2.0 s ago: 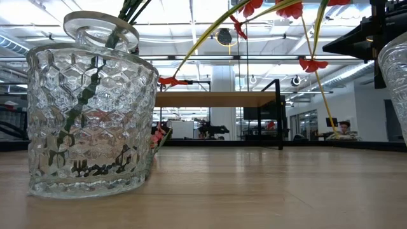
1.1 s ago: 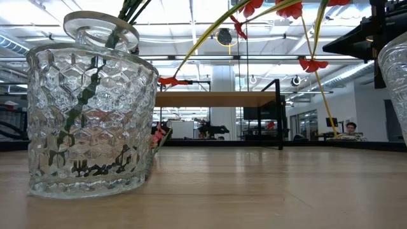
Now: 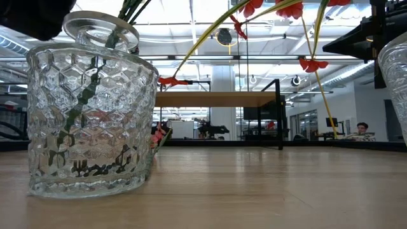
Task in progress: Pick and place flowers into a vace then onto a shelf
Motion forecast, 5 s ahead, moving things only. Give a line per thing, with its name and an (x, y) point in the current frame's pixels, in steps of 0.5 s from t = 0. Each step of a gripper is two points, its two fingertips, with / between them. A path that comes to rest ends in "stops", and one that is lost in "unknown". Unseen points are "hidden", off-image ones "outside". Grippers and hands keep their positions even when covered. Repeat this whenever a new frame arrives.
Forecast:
orange flower with thick green stem: hidden hidden (105, 13) (101, 19) (97, 25) (95, 35) (93, 43) (92, 50) (90, 56) (90, 60) (87, 65)

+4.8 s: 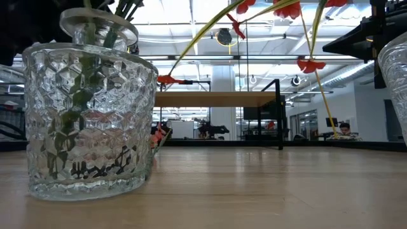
orange flower with thick green stem: (88, 64) (85, 66) (88, 69) (94, 67) (99, 54) (102, 48) (102, 48) (99, 51) (100, 57) (107, 63) (107, 64)
red flower sprig: (121, 35) (120, 35) (118, 37) (114, 41) (118, 39) (118, 40) (119, 38) stops
robot's left gripper: outside outside outside outside outside outside outside (98, 10)/outside outside (137, 72)/(139, 70) (142, 91)/(165, 76)

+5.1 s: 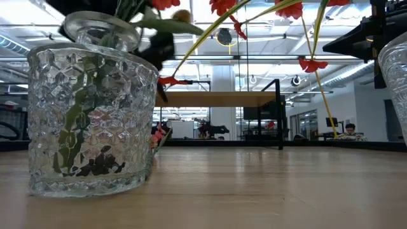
pink flower with dark green stem: (145, 139) (145, 139) (144, 140) (142, 141) (127, 95) (111, 50) (95, 4) hidden hidden hidden (100, 8)
robot's left gripper: (152, 95)/(177, 80) (137, 124)/(166, 115) (136, 144)/(167, 134) (144, 143)/(146, 142) (135, 95)/(135, 95) (127, 42)/(127, 42) outside outside outside outside outside

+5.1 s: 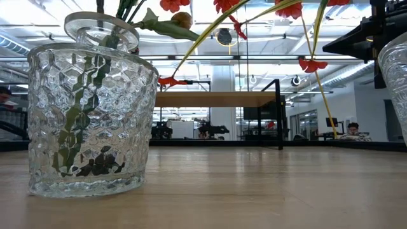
orange flower with thick green stem: (106, 65) (104, 66) (108, 57) (112, 51) (114, 52) (113, 53) (112, 55) (110, 57) (107, 62) (109, 60) (114, 50)
pink flower with dark green stem: (100, 8) (102, 19) (105, 31) (106, 42) (104, 46) (104, 48) (106, 50) (108, 51) (105, 51) (102, 51) (99, 51)

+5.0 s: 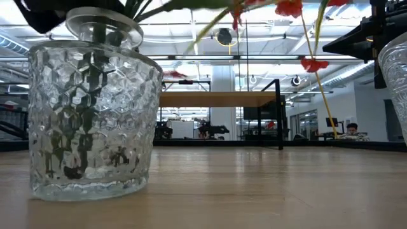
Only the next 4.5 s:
robot's left gripper: outside outside (67, 2)/outside outside outside outside (81, 10)/(80, 8) stops
robot's right gripper: (325, 52)/(325, 53) (325, 52)/(325, 53) (325, 52)/(325, 53) (325, 53)/(325, 53) (325, 53)/(325, 53) (325, 53)/(325, 53) (325, 54)/(325, 54) (325, 53)/(325, 54) (326, 55)/(326, 56) (317, 35)/(317, 35)

